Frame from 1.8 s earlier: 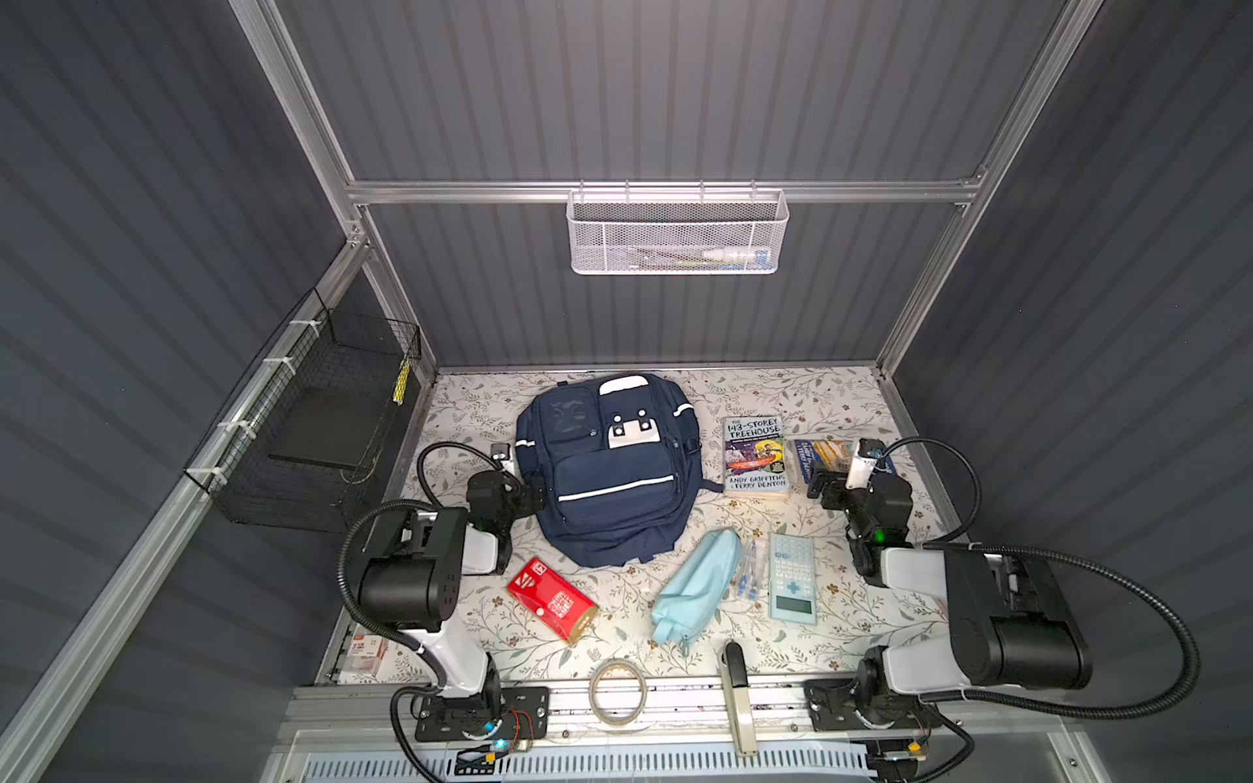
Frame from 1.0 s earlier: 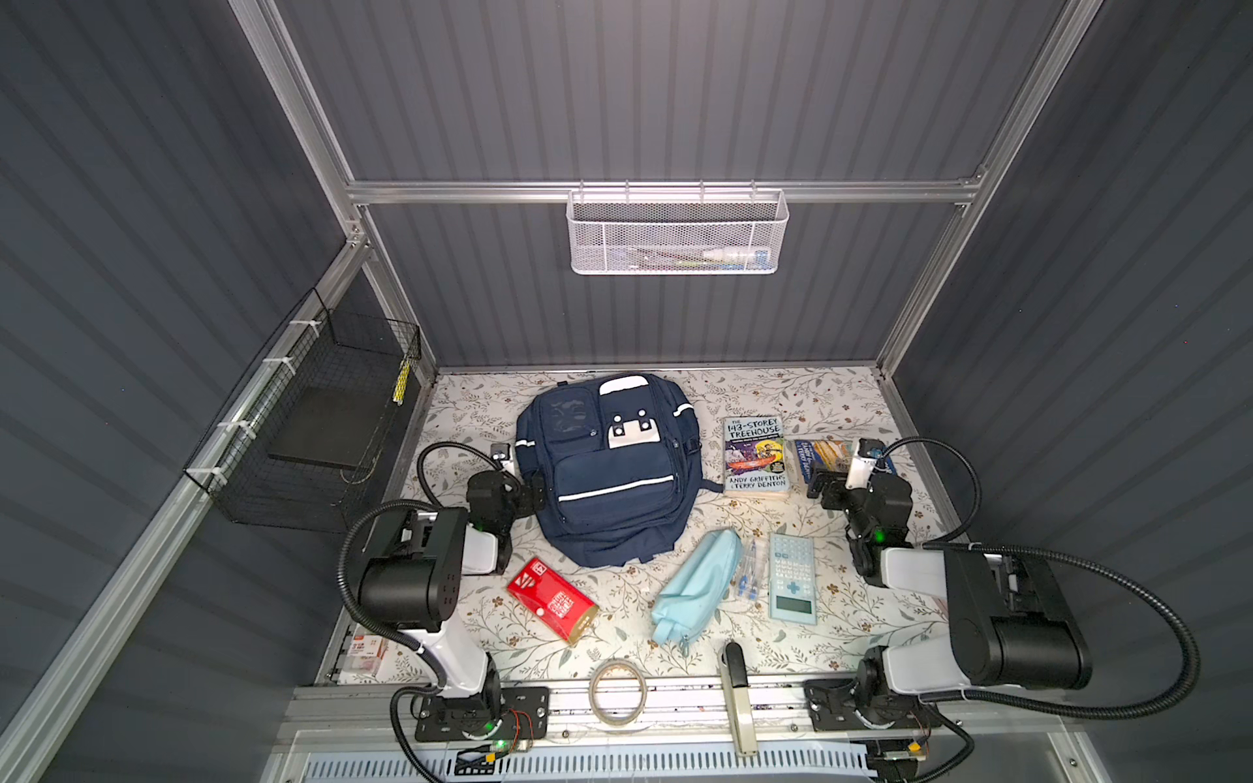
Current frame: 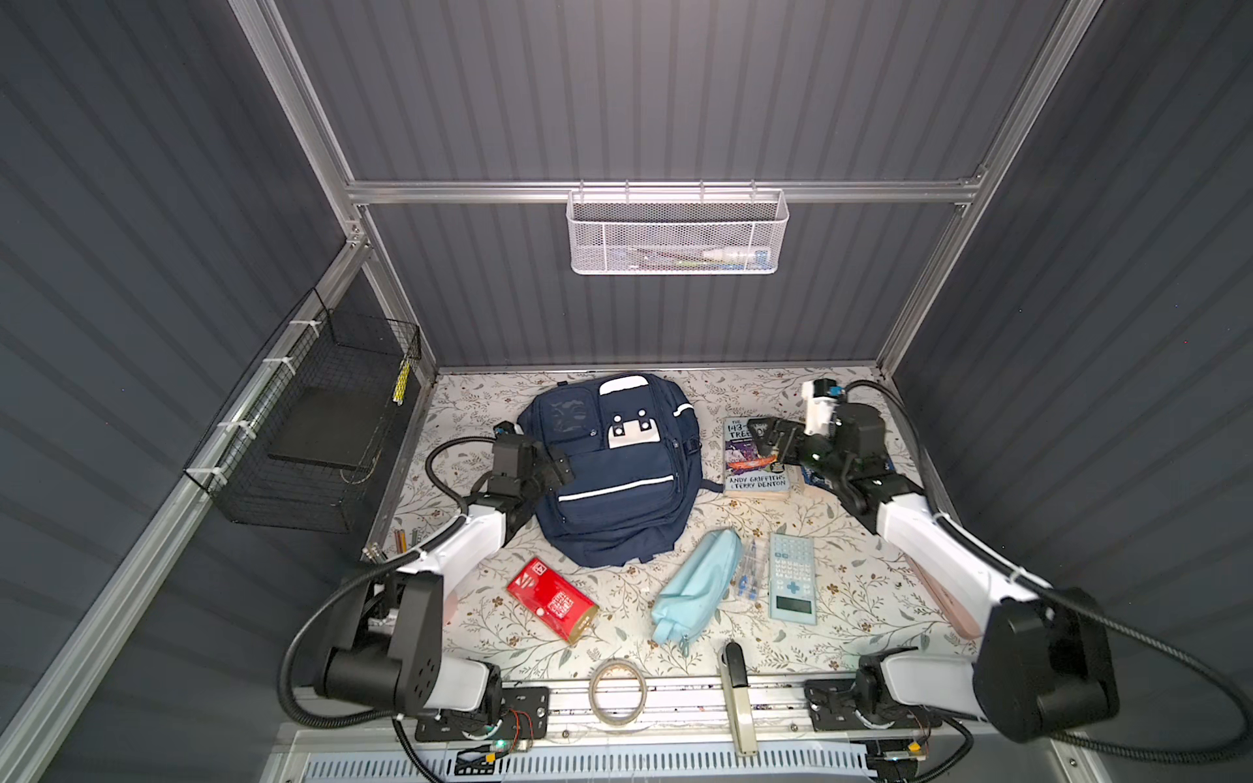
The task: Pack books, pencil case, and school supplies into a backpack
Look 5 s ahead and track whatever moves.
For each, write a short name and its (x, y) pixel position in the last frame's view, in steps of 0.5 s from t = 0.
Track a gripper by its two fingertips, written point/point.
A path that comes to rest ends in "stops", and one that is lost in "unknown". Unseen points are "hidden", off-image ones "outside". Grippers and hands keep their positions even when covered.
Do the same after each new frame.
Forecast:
navy blue backpack: (609, 468) (613, 462) (606, 446) stops
robot's left gripper: (525, 481)/(564, 463) (542, 484)/(561, 475) (544, 457)/(547, 456) (508, 462)/(544, 444) (538, 481)/(568, 465) (533, 464)/(559, 451) (544, 442)/(575, 426) (596, 506)/(622, 488) (582, 485)/(602, 472) (624, 451)/(648, 448) (635, 509)/(665, 506)
robot's right gripper: (745, 424)/(780, 429) (679, 415)/(709, 417) (694, 445)/(696, 446) (673, 422)/(695, 429) (673, 425)/(673, 425) (673, 471)/(677, 472) (660, 466)/(676, 470) (685, 456)/(705, 463) (683, 450)/(683, 450) (665, 433)/(665, 433) (663, 434)/(663, 434)

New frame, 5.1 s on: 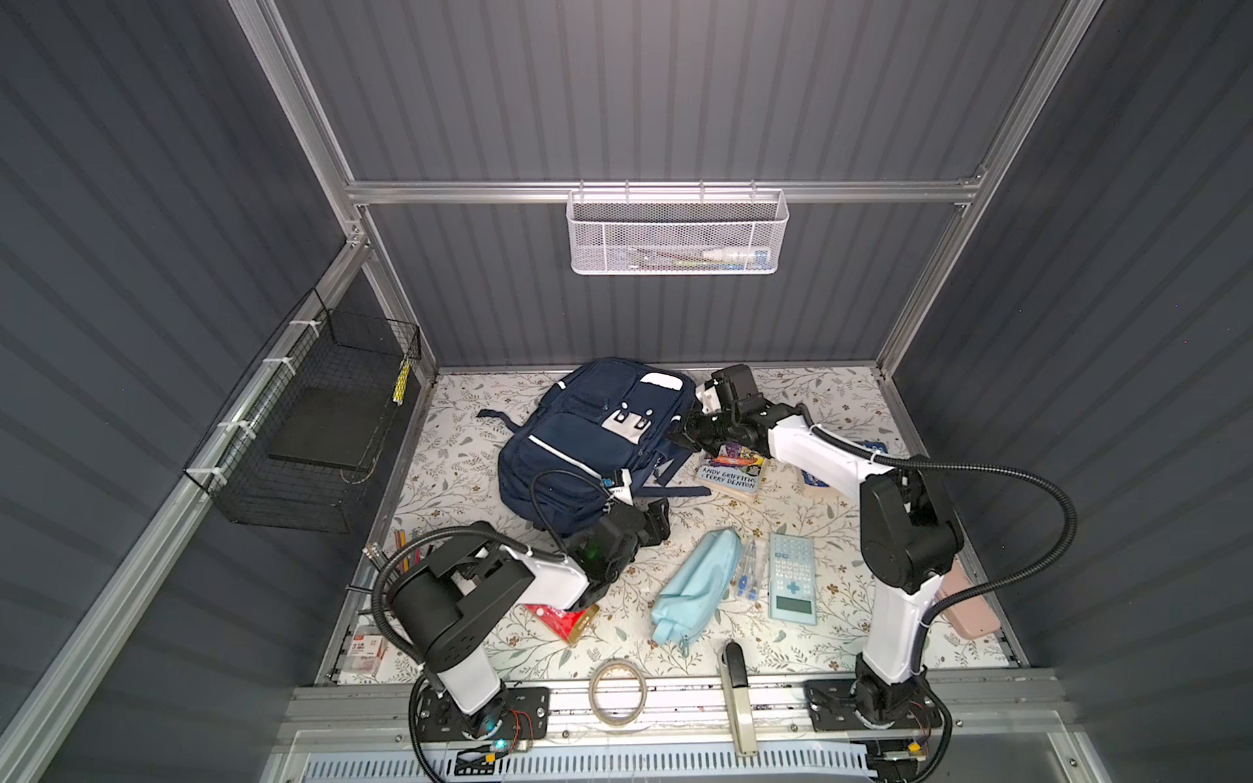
robot's left gripper: (635, 506)/(666, 502) (650, 481)/(670, 478) (631, 497)/(631, 497) (621, 504)/(653, 500) (621, 485)/(659, 482) (625, 486)/(626, 486) (604, 500)/(605, 499) (598, 508)/(599, 508) (608, 521)/(610, 521) stops
robot's right gripper: (663, 436)/(663, 436) (660, 447)/(660, 447) (659, 448)/(659, 448) (657, 445)/(657, 445) (650, 449)/(650, 449) (650, 454)/(650, 454) (654, 445)/(654, 445) (671, 443)/(671, 443) (680, 434)/(703, 428) (635, 519)/(640, 482) (626, 497)/(626, 497)

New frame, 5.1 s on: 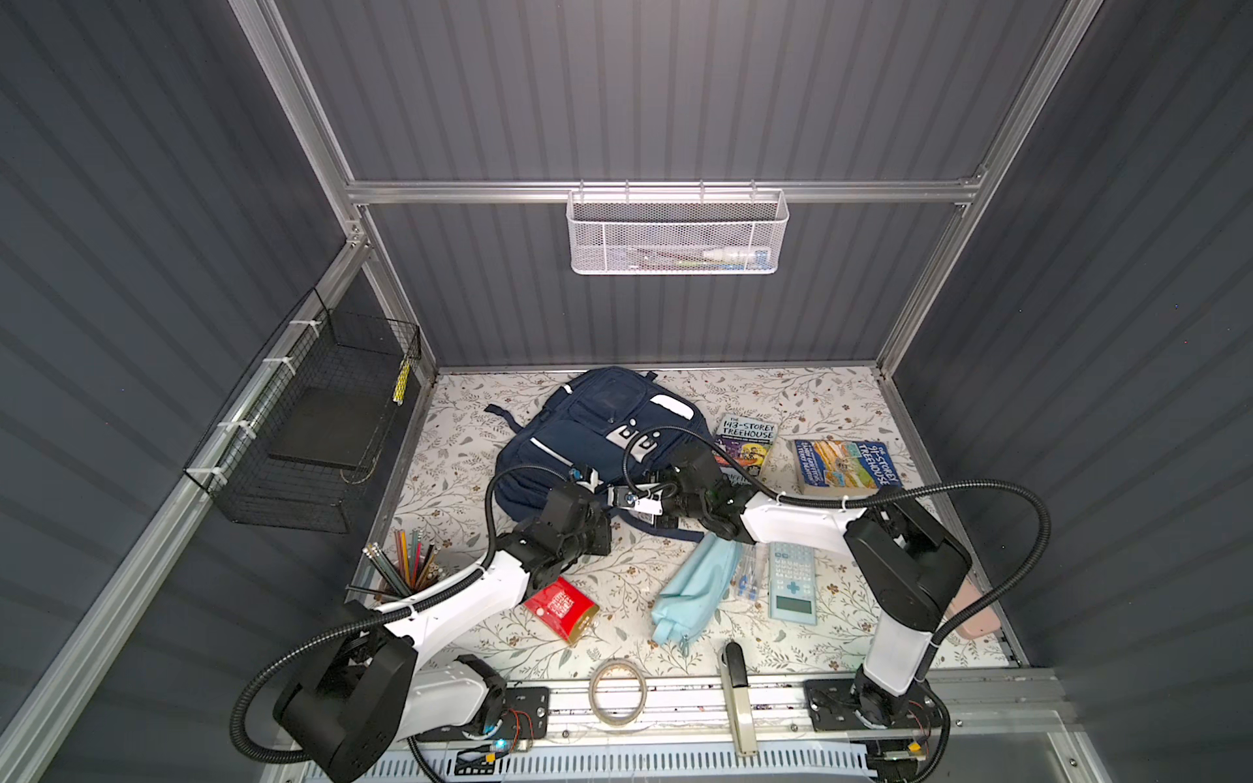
navy blue backpack: (599, 448) (603, 446) (609, 450) (615, 448) (623, 452) (624, 454) (615, 454) (587, 447) stops
robot's left gripper: (600, 521)/(602, 521) (571, 509)/(572, 509) (573, 512)/(574, 511) (576, 511)/(577, 511) (573, 502)/(574, 501) (548, 499)/(549, 499) (536, 508)/(538, 508) (580, 526)/(581, 525) (604, 517)/(606, 517) (592, 515)/(594, 515) (561, 505)/(562, 505)
robot's right gripper: (626, 497)/(626, 497) (644, 485)/(644, 485) (626, 515)/(626, 485) (590, 510)/(594, 489) (610, 502)/(610, 500) (617, 508)/(616, 506) (615, 498)/(615, 495) (637, 500)/(639, 467) (613, 528)/(614, 489) (609, 502)/(609, 502) (631, 496)/(631, 495)

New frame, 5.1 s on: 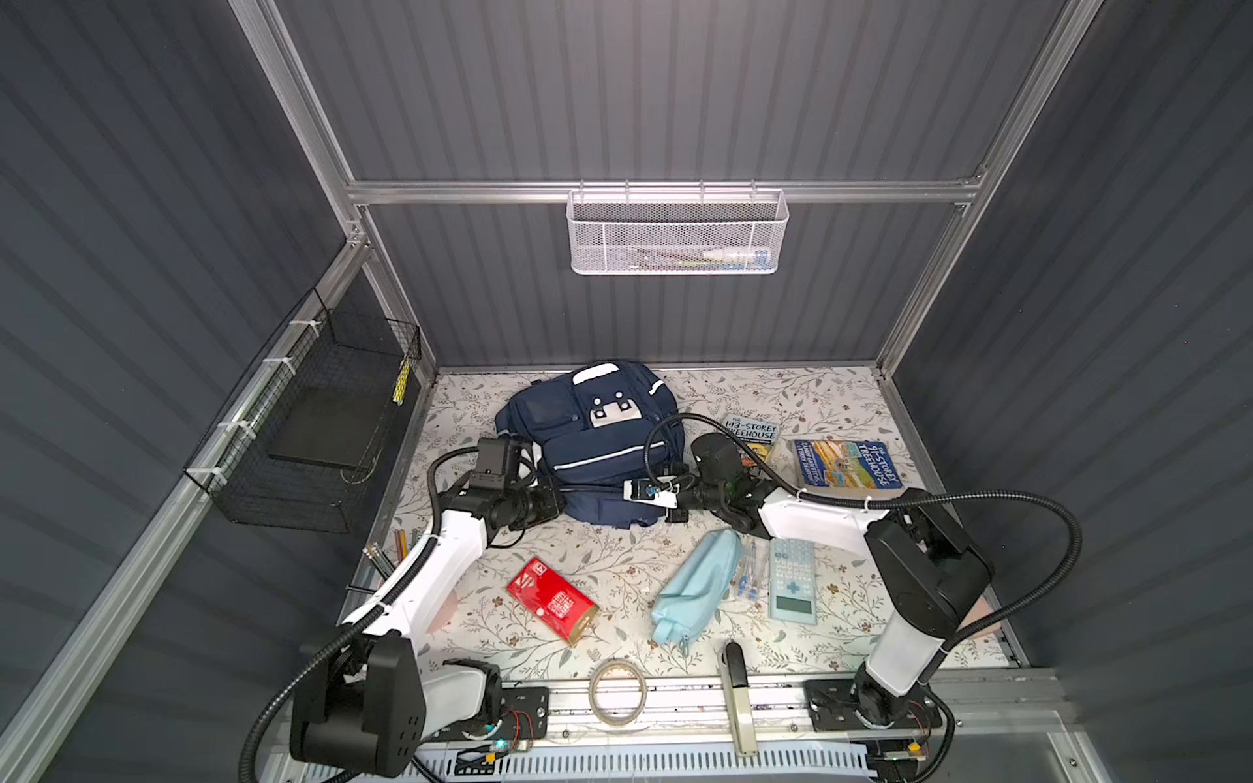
robot's left gripper: (559, 502)/(560, 502) (552, 503)/(553, 502) (561, 505)/(563, 504) (534, 501)/(536, 500) (506, 490)/(529, 479) (552, 465)/(597, 460) (615, 478)/(655, 499) (619, 469)/(648, 488) (620, 446)/(657, 464) (624, 464)/(641, 473) (628, 430)/(629, 430)
robot's right gripper: (633, 492)/(633, 492) (629, 510)/(631, 478) (580, 505)/(584, 481) (606, 522)/(606, 521) (616, 539)/(614, 510) (643, 499)/(674, 457) (744, 490)/(785, 494) (750, 499)/(788, 506) (745, 500)/(783, 507) (743, 498)/(780, 504) (753, 463)/(789, 480)

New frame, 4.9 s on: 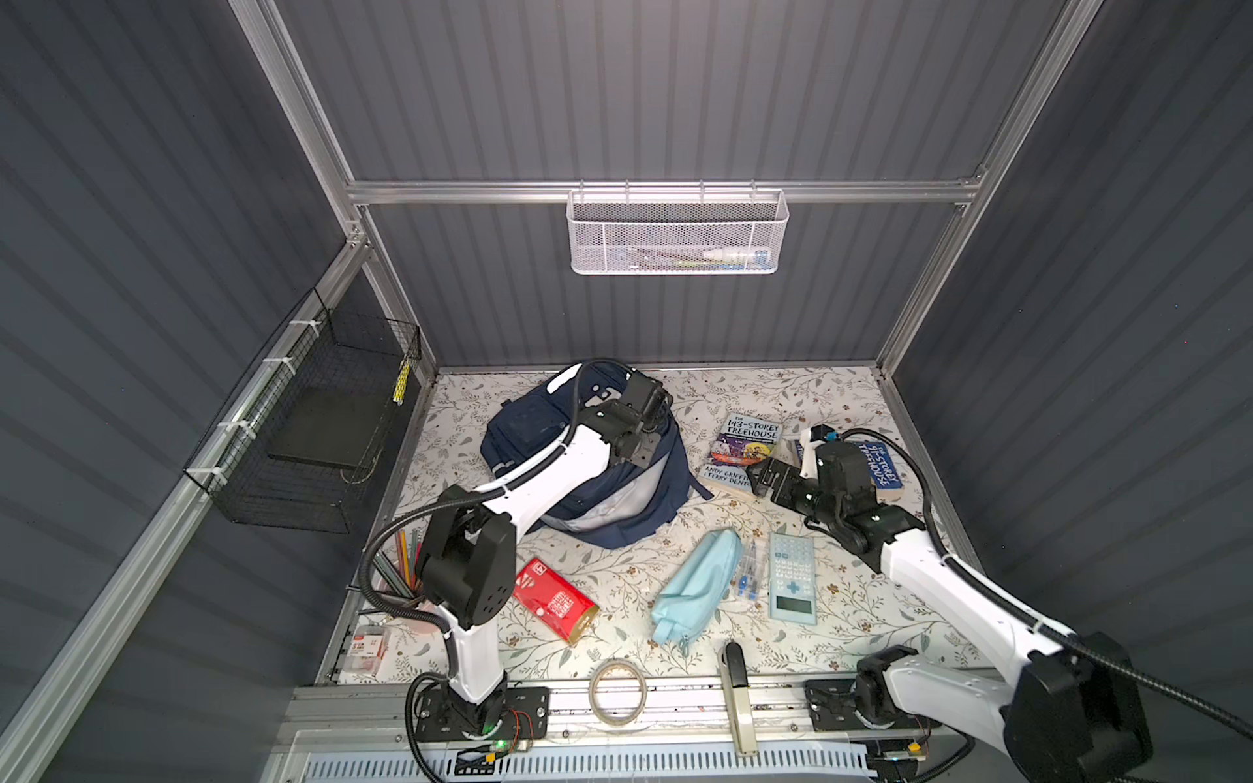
navy blue backpack: (589, 452) (591, 455) (591, 456) (591, 456) (593, 458) (595, 461) (601, 464) (609, 466) (609, 466) (613, 467) (620, 470)
light blue 143-Storey Treehouse book: (742, 450) (740, 450) (739, 450) (738, 448) (743, 441) (710, 465) hidden hidden hidden hidden hidden
robot's right gripper: (749, 468)/(786, 483) (754, 451)/(787, 471) (750, 462)/(775, 479) (756, 459)/(758, 461) (760, 453)/(763, 454) (739, 453)/(741, 454) (680, 475)/(682, 477) (635, 443)/(637, 445) (612, 429)/(619, 436) (637, 436)/(661, 456) (750, 449)/(782, 473)

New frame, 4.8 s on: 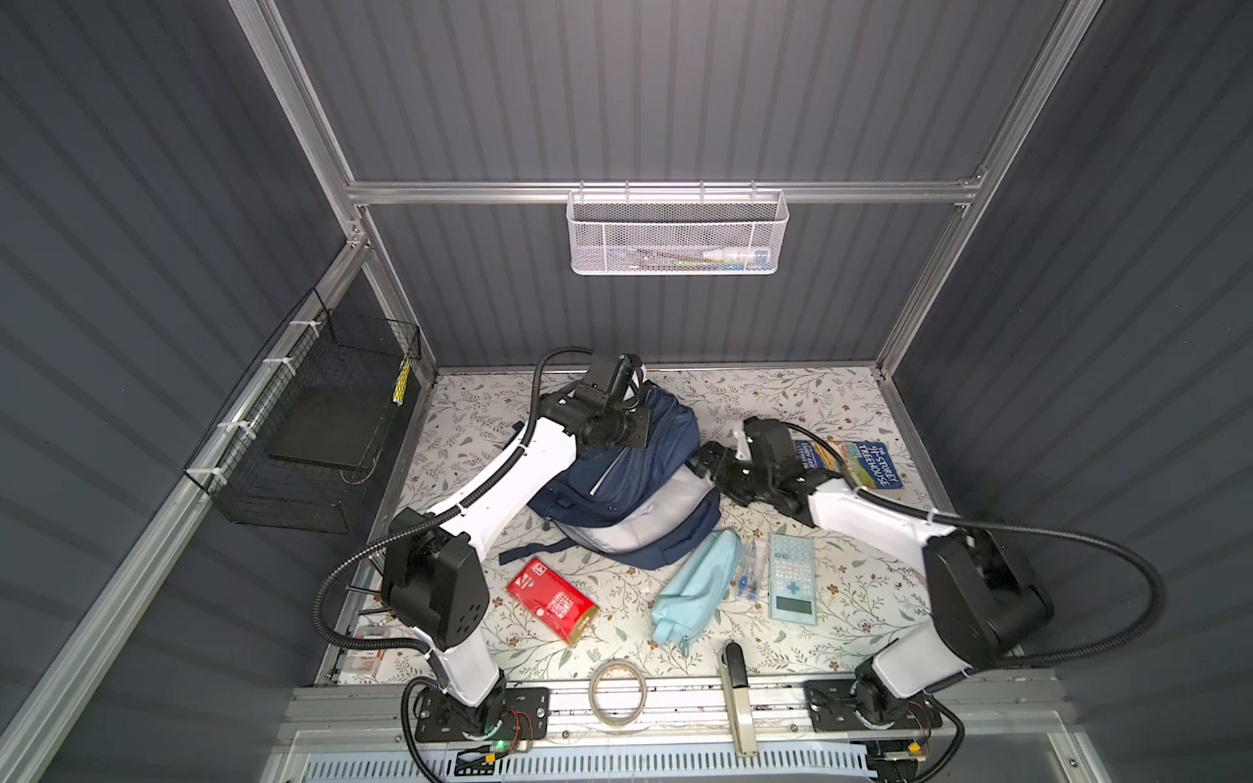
dark blue 91-Storey Treehouse book: (848, 466) (848, 466) (848, 466) (846, 464) (844, 462) (816, 467) (809, 468) (809, 466) (821, 451) (772, 462) (703, 470)
robot's right gripper: (689, 460)/(718, 480) (814, 459)/(843, 491) (834, 480)/(854, 520) (846, 469)/(859, 502) (851, 481)/(854, 488) (825, 480)/(829, 485) (823, 470)/(845, 495) (825, 481)/(828, 486) (835, 463)/(839, 468) (801, 459)/(805, 463) (710, 488)/(714, 492)

